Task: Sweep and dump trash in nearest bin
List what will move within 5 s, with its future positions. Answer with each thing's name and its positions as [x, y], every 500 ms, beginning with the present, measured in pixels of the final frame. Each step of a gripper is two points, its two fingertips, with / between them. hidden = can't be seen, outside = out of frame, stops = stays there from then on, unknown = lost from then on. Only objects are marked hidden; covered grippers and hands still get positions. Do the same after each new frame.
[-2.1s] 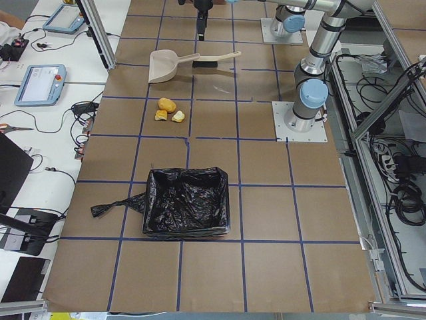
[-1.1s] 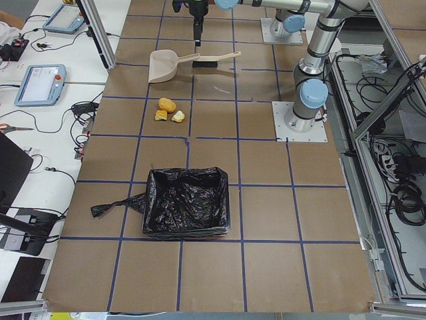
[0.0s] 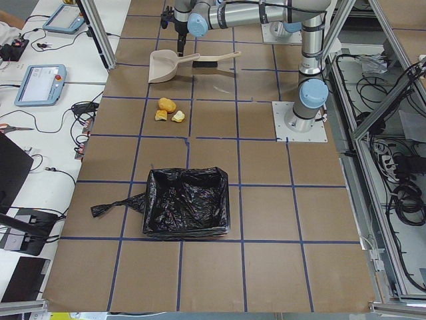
beige dustpan: [167, 65] [167, 65] [167, 65] [167, 64] [167, 62] [161, 61] [154, 61] [146, 60] [151, 73] [157, 87] [163, 101]
robot's left gripper: [181, 57]/[184, 45] [184, 58]/[186, 46] [189, 62]/[190, 51] [191, 65]/[193, 54] [191, 64]/[192, 57] [190, 62]/[190, 58] [181, 58]/[182, 54] [172, 60]/[174, 56] [174, 71]/[176, 66] [178, 85]/[181, 81] [184, 107]/[190, 103]
robot's right gripper: outside outside outside [208, 4]/outside [210, 10]/[210, 1] [211, 18]/[212, 10] [214, 27]/[214, 18] [215, 39]/[214, 30] [218, 58]/[217, 48] [226, 63]/[225, 53] [226, 63]/[226, 54]

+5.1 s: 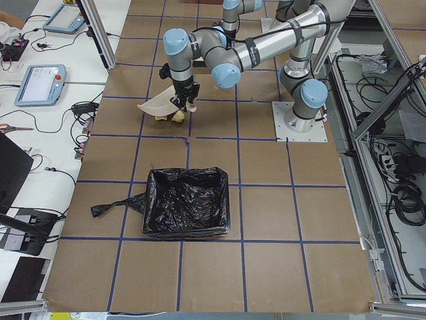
beige dustpan: [164, 103] [168, 117] [170, 128] [170, 134] [170, 137] [170, 135] [169, 133] [169, 132] [168, 131] stops
beige brush with black bristles: [212, 60] [212, 60] [211, 59] [206, 54] [201, 51] [197, 51] [190, 64] [184, 79] hidden hidden hidden
orange-yellow bread chunk: [160, 115] [160, 115] [160, 115] [160, 115] [160, 115] hidden hidden hidden hidden hidden [152, 125]
robot's left gripper: [186, 112]/[191, 107] [190, 131]/[196, 127] [183, 149]/[190, 146] [176, 157]/[183, 155] [174, 157]/[181, 156] [171, 155]/[178, 154] [170, 156]/[177, 155] [168, 152]/[175, 151] stops
robot's right gripper: [226, 63]/[225, 54] [226, 62]/[225, 56] [225, 61]/[225, 58] [220, 57]/[219, 55] [215, 54]/[216, 52] [208, 56]/[210, 54] [195, 77]/[198, 74] [194, 93]/[197, 90] [191, 102]/[194, 99] [191, 108]/[192, 105] [185, 113]/[185, 110]

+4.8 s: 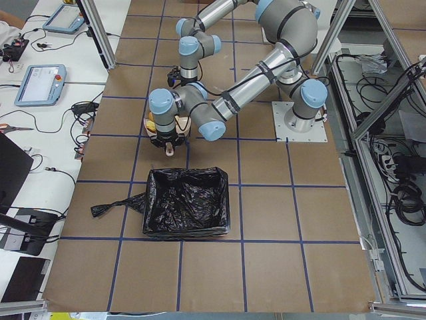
beige dustpan: [167, 129] [167, 127] [167, 126] [166, 124] [166, 122] [168, 131] [171, 140] [175, 153] [189, 180] [197, 200] [197, 209]
beige brush with black bristles: hidden [168, 112] [169, 106] [172, 95] [175, 84] [189, 75] [204, 66] [215, 60] [217, 63] stops
golden oval bread roll: hidden hidden hidden hidden hidden hidden hidden [190, 154] [205, 177] [213, 191] [213, 195]
orange-yellow bread chunk: [152, 125] [153, 125] [155, 124] [157, 123] [159, 123] [163, 134] [166, 144] [172, 158] [187, 183] [199, 200] [197, 203]
pale yellow bread chunk: hidden [176, 124] hidden hidden hidden hidden hidden [187, 145] [200, 168] [206, 184] [205, 189]
robot's left gripper: [167, 150]/[174, 150] [167, 149]/[174, 148] [168, 146]/[175, 146] [169, 145]/[176, 144] [170, 145]/[177, 144] [173, 151]/[179, 150] [179, 157]/[186, 155] [201, 179]/[208, 174] [221, 204]/[228, 198] [232, 223]/[239, 216] [232, 231]/[239, 225]
robot's right gripper: [187, 111]/[187, 108] [184, 113]/[183, 111] [185, 112]/[185, 110] [190, 102]/[189, 99] [191, 79]/[190, 75] [201, 55]/[201, 52] [220, 51]/[219, 48] [229, 62]/[229, 59] [230, 65]/[230, 62] [232, 65]/[231, 62] [231, 69]/[231, 62]

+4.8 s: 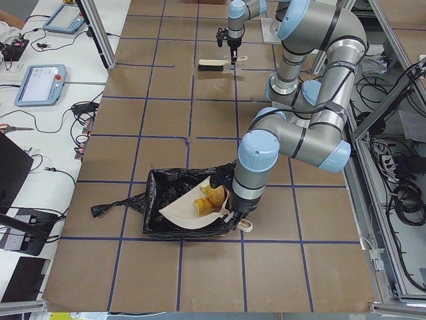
beige dustpan: [200, 206] [194, 213] [188, 213] [181, 210] [169, 182] [161, 151] [154, 120] [147, 89] [145, 70] [149, 63] [157, 59]
golden oval bread roll: [215, 195] [209, 195] [201, 204] [191, 220] [186, 218] stops
orange-yellow bread chunk: [203, 206] [189, 197] [182, 192] stops
pale yellow bread chunk: [208, 189] [201, 189] [196, 190] [193, 192] stops
robot's left gripper: [233, 230]/[240, 224] [226, 229]/[233, 223] [216, 223]/[224, 218] [211, 220]/[219, 214] [201, 198]/[209, 194] [177, 152]/[186, 148] [172, 116]/[178, 112] [172, 91]/[176, 87] [169, 75]/[172, 71] [176, 65]/[178, 60] [184, 60]/[185, 56]
robot's right gripper: [232, 67]/[231, 64] [231, 70]/[230, 59] [224, 66]/[223, 55] [212, 51]/[210, 41] [201, 23]/[200, 13] outside outside outside outside stops

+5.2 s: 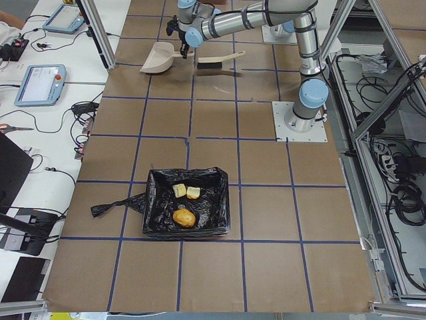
robot's left gripper: [185, 59]/[187, 55] [188, 59]/[190, 56] [190, 60]/[191, 56] [183, 58]/[186, 48] [181, 57]/[183, 45] [187, 57]/[189, 44] [195, 49]/[198, 35] stops

